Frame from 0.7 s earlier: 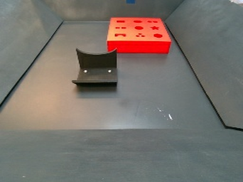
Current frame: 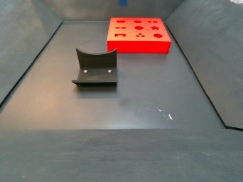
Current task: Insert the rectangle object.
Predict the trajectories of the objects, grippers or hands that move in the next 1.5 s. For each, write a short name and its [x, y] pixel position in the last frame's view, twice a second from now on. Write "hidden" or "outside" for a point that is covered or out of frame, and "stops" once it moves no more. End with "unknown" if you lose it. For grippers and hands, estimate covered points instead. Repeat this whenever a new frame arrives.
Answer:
blue rectangular peg: [123, 3] [114, 7] [120, 9] [123, 10]

